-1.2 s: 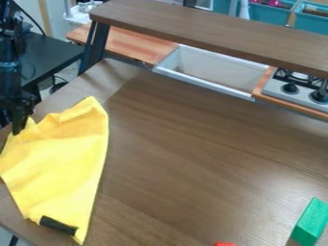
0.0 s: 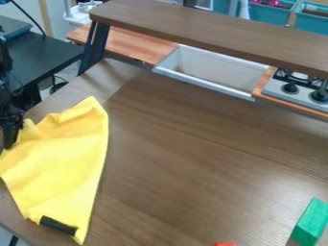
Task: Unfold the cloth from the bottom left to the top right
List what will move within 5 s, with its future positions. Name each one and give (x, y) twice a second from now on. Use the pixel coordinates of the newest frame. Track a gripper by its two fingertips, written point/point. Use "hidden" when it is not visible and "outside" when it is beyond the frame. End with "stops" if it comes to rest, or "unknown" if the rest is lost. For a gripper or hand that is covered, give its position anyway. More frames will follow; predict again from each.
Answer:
yellow cloth: (59, 167) (59, 167) (59, 167) (59, 167) (59, 167) (59, 167) (61, 167) (62, 168) (65, 166) (69, 158) (81, 159)
black robot gripper: (7, 149)/(0, 144) (9, 154)/(0, 149) (12, 157)/(0, 150) (13, 157)/(1, 151) (14, 155)/(3, 153) (13, 152)/(6, 149) (23, 142)/(15, 140) (50, 128)/(43, 126) (85, 115)/(77, 112) (120, 106)/(114, 102) (147, 109)/(140, 105)

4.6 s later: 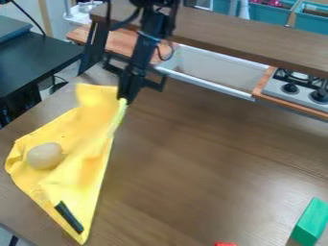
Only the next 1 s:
yellow cloth: (70, 156) (84, 160) (98, 163)
black robot gripper: (128, 104)/(121, 101) (152, 110)/(144, 106) (176, 115)/(168, 111)

